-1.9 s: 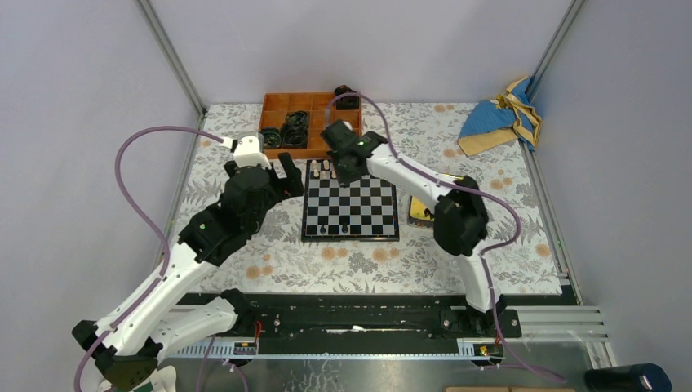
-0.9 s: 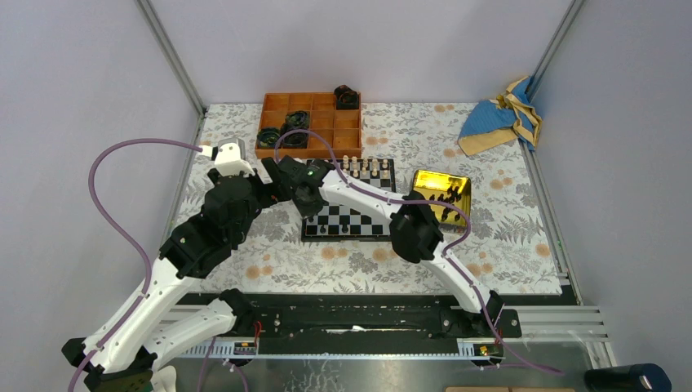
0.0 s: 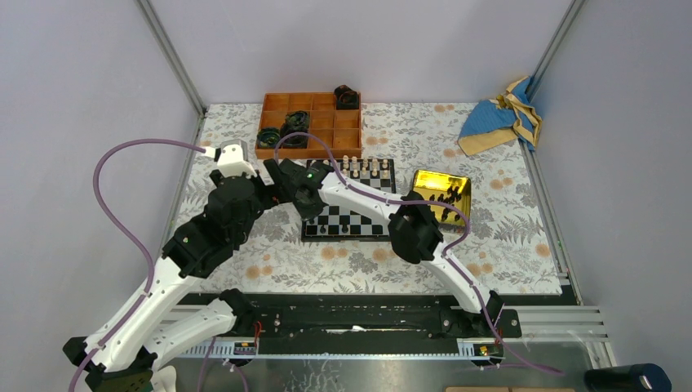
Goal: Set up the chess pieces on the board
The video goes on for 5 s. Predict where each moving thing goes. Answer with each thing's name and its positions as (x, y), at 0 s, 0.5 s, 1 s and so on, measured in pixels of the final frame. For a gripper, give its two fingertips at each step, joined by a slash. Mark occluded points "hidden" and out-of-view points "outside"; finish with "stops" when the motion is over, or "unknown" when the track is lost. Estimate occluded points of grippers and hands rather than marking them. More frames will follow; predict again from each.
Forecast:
left gripper: (214, 172)/(268, 160) (214, 172)/(268, 160) (214, 172)/(269, 161) (222, 166)/(276, 155) (222, 153)/(278, 141) (238, 149)/(293, 143) (242, 149)/(297, 143) (245, 149)/(300, 143) (247, 149)/(303, 143) stops
right gripper: (309, 219)/(315, 217) (309, 219)/(315, 217) (307, 222)/(319, 218) (308, 215)/(320, 211) (357, 194)/(370, 191) (414, 187)/(427, 187) (422, 190)/(435, 190) (427, 193)/(440, 193) (429, 196)/(441, 196) stops

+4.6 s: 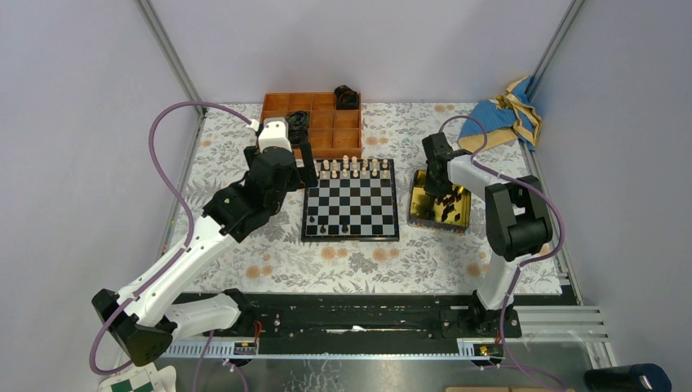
left gripper: (249, 148)/(305, 143) (250, 148)/(306, 143) (249, 148)/(305, 143) (231, 150)/(288, 141) (221, 151)/(278, 139) (218, 151)/(275, 139) (216, 152)/(274, 139) (218, 152)/(276, 141) stops
right gripper: (431, 198)/(441, 198) (434, 198)/(439, 198) (412, 185)/(418, 185) (367, 193)/(372, 192) (337, 202)/(342, 201) (329, 210)/(334, 208) (322, 217)/(328, 214) stops

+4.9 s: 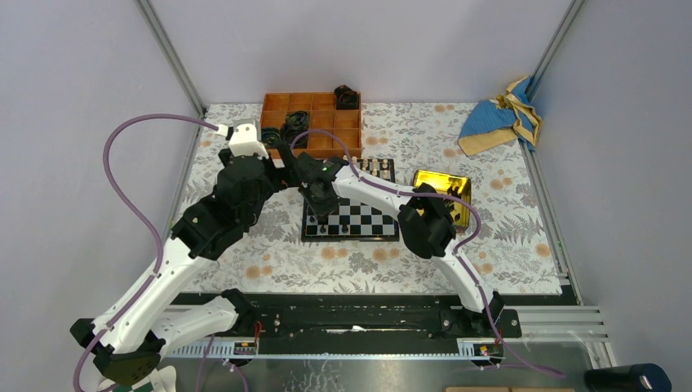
left gripper: (224, 152)/(281, 141) (218, 146)/(278, 134) (230, 138)/(292, 130) (244, 129)/(301, 123) (249, 128)/(304, 121) (253, 128)/(307, 121) stops
right gripper: (319, 219)/(329, 215) (315, 210)/(328, 206) (356, 189)/(370, 186) (397, 183)/(411, 181) (414, 192)/(428, 191) (418, 197)/(432, 197) (421, 201)/(435, 201) (421, 205)/(434, 205) stops

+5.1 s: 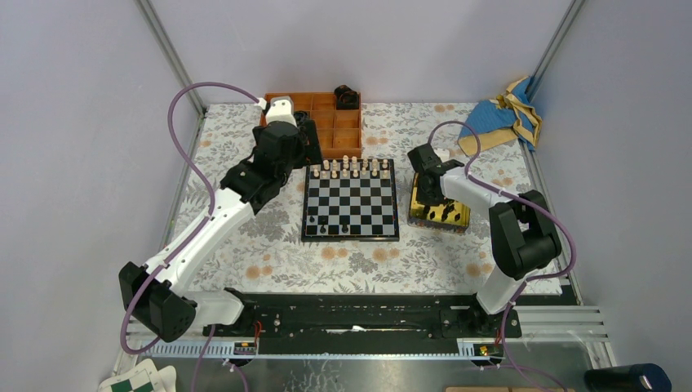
black chess piece: (426, 209) (426, 198) hidden hidden (333, 215) (332, 221) (332, 225) stops
left gripper: (257, 129)/(311, 121) (249, 132)/(302, 123) (232, 139)/(285, 128) (214, 153)/(267, 138) (207, 160)/(259, 141) stops
right gripper: (424, 206)/(430, 206) (423, 190)/(430, 190) (403, 186)/(409, 185) (354, 195)/(360, 194) (330, 213)/(337, 212) (329, 218)/(335, 217) (329, 222)/(335, 221) stops

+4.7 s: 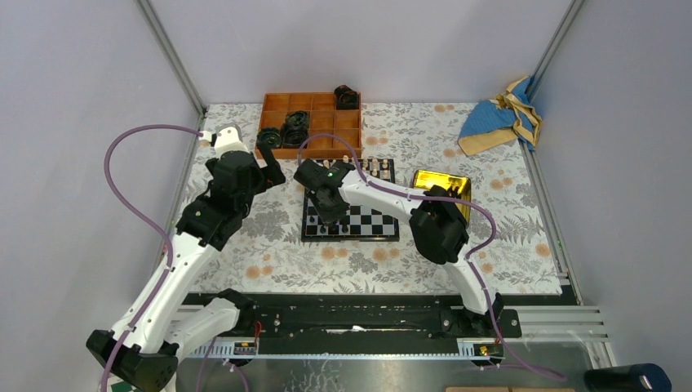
left gripper: (210, 161)/(262, 143) (210, 161)/(262, 143) (211, 161)/(263, 143) (211, 160)/(263, 141) (218, 152)/(269, 134) (245, 142)/(294, 131) (283, 137)/(330, 137) stops
right gripper: (330, 225)/(336, 224) (329, 226)/(337, 224) (328, 226)/(339, 224) (326, 225)/(340, 221) (340, 204)/(354, 201) (383, 182)/(397, 180) (435, 180)/(449, 182) (441, 183)/(455, 186) (447, 186)/(460, 190) (448, 190)/(460, 192) (450, 192)/(459, 194)

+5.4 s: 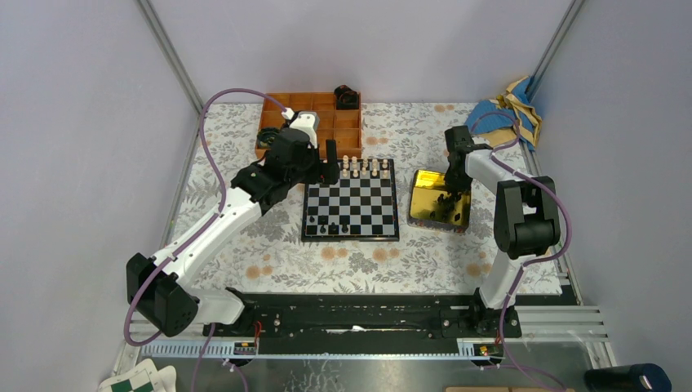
black chess piece: (455, 192) (455, 192) (455, 190) (456, 185) hidden hidden hidden (358, 222) (355, 227) stops
left gripper: (283, 140)/(331, 140) (283, 141)/(330, 141) (281, 142)/(329, 142) (279, 142)/(326, 142) (276, 143)/(324, 142) (273, 143)/(322, 142) (269, 144)/(319, 141) (266, 145)/(316, 142) stops
right gripper: (451, 192)/(457, 194) (451, 192)/(457, 194) (452, 188)/(458, 191) (453, 181)/(460, 183) (436, 182)/(442, 183) (405, 193)/(412, 193) (376, 207)/(382, 207) (355, 218)/(362, 217) (352, 223)/(359, 222) stops

